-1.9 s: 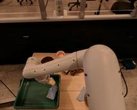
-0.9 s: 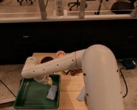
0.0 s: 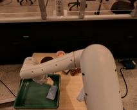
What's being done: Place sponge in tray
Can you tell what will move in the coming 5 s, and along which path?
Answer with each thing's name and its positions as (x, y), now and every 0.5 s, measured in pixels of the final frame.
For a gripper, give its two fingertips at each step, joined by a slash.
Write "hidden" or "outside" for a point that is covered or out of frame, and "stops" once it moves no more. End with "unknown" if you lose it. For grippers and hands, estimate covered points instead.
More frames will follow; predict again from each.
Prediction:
robot's right gripper: (52, 86)/(42, 85) (52, 85)/(41, 85) (52, 85)/(40, 84) (51, 85)/(40, 85) (52, 85)/(39, 85) stops

